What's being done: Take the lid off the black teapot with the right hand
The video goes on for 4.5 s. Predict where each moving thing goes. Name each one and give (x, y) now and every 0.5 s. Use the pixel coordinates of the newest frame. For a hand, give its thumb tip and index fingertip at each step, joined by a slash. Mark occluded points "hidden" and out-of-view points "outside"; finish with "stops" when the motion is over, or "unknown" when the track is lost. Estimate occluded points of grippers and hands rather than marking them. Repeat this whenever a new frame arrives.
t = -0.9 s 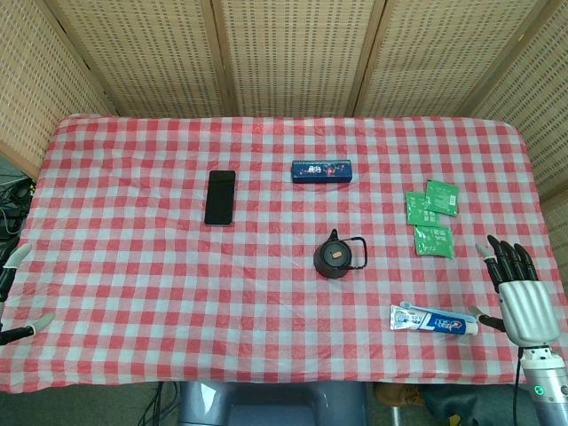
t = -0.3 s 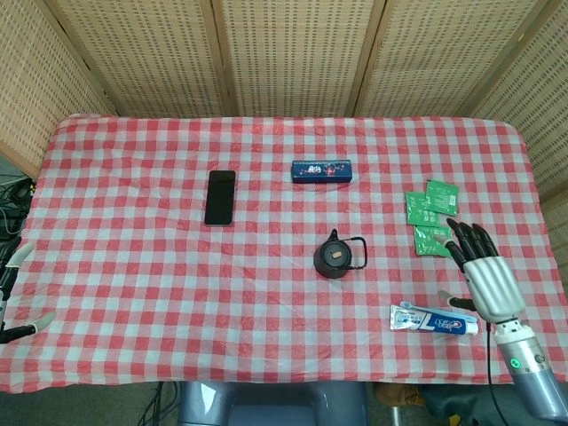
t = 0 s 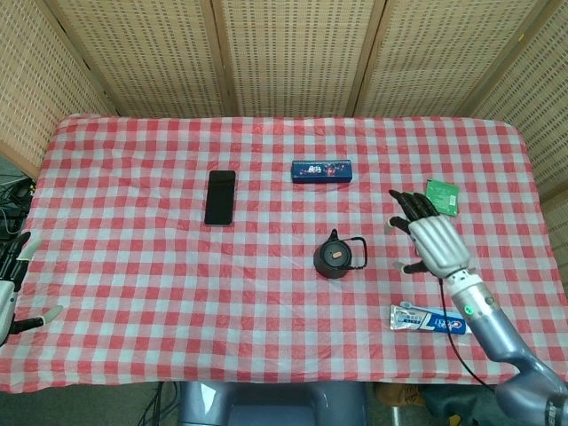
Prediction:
black teapot lid: (335, 255) (335, 255) (335, 255) (335, 255) (336, 255) (334, 254) (325, 260) (312, 277) (304, 287) (304, 287)
right robot hand: (394, 264)/(386, 232) (334, 248)/(328, 231) (334, 254)/(331, 240) (336, 258)/(331, 245) (338, 259)/(334, 250) (335, 255)/(332, 248) (327, 262)/(323, 255) (311, 277)/(304, 270) (301, 286)/(291, 275) (304, 287)/(292, 268)

